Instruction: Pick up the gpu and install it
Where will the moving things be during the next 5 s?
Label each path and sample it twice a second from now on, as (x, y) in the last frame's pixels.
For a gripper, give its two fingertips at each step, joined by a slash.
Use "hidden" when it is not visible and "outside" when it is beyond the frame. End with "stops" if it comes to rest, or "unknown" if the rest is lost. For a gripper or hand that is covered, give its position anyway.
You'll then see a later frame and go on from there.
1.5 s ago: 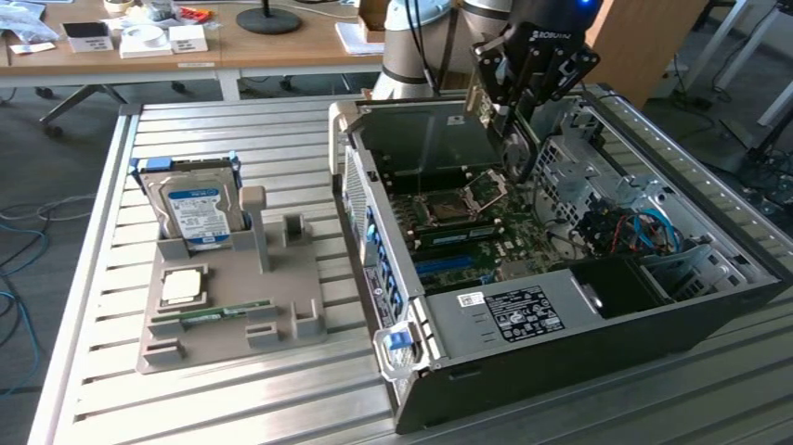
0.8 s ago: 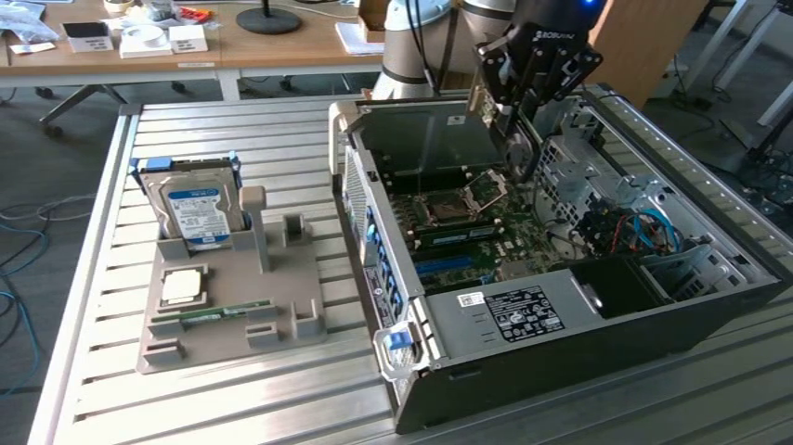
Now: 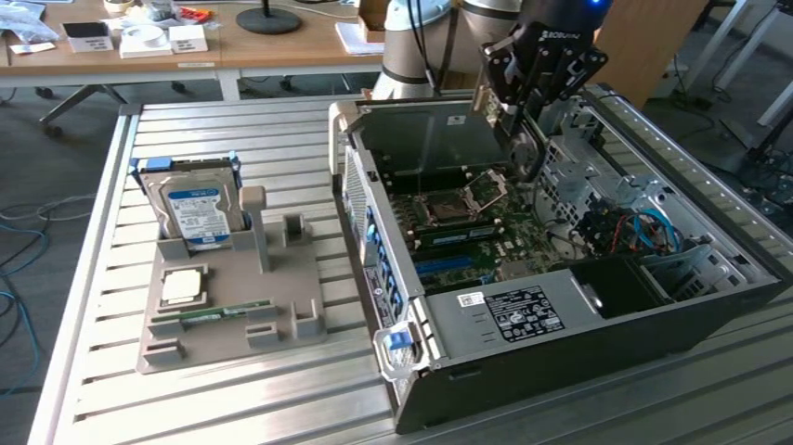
graphics card with black fan: (512, 127) (513, 127) (514, 127) (516, 126) (519, 126) (528, 124) (536, 123) (544, 121) (551, 120) (559, 118) (566, 117)
gripper: (523, 127)/(509, 128) (525, 127)/(512, 128) (525, 127)/(512, 128) (526, 127)/(512, 128) (531, 126)/(518, 127) (540, 126)/(527, 126) (549, 125)/(536, 126) (556, 124)/(544, 125) (564, 124)/(552, 124) (572, 123)/(560, 124) (580, 122)/(568, 123)

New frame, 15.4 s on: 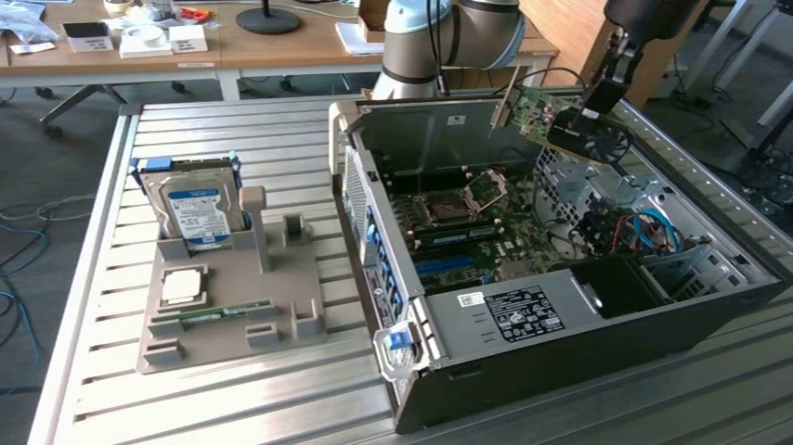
graphics card with black fan: (563, 122) (562, 124) (561, 125) (560, 126) (559, 127) (559, 128) (558, 130) (558, 131) (558, 133) stops

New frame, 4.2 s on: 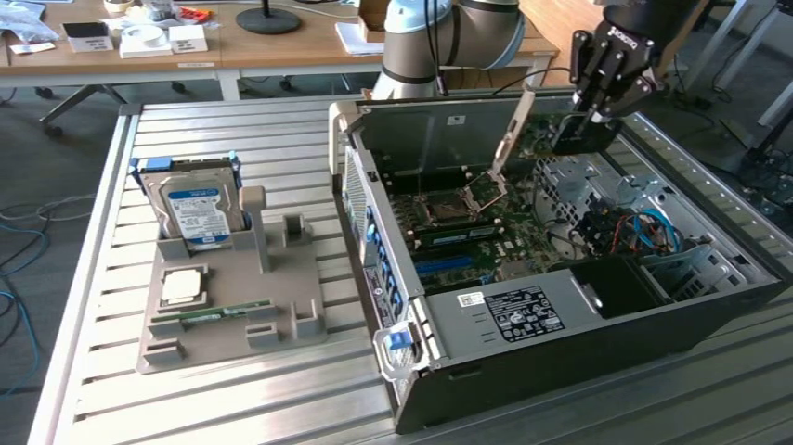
graphics card with black fan: (558, 133) (555, 135) (552, 137) (549, 139) (546, 141) (543, 143) (541, 145) (539, 147) stops
gripper: (575, 124)/(583, 132) (575, 124)/(583, 132) (573, 125)/(582, 133) (568, 127)/(576, 135) (562, 131)/(570, 139) (557, 135)/(565, 143) (557, 135)/(564, 144) (555, 137)/(563, 146) stops

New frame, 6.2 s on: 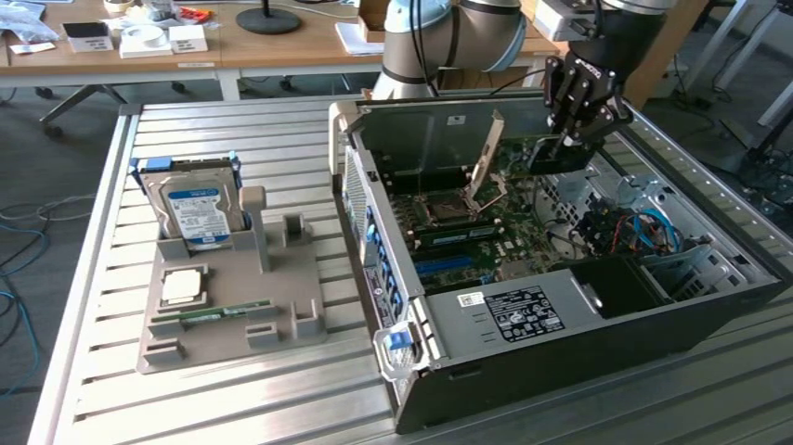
graphics card with black fan: (533, 156) (532, 157) (530, 160) (528, 163) (526, 166) (523, 169) (520, 171) (518, 172) (515, 173) stops
gripper: (551, 146)/(557, 154) (550, 146)/(557, 155) (549, 150)/(556, 158) (547, 154)/(554, 162) (545, 157)/(551, 166) (542, 160)/(548, 169) (541, 161)/(547, 170) (539, 162)/(545, 170) (535, 162)/(542, 171) (534, 163)/(540, 172) (531, 167)/(537, 176)

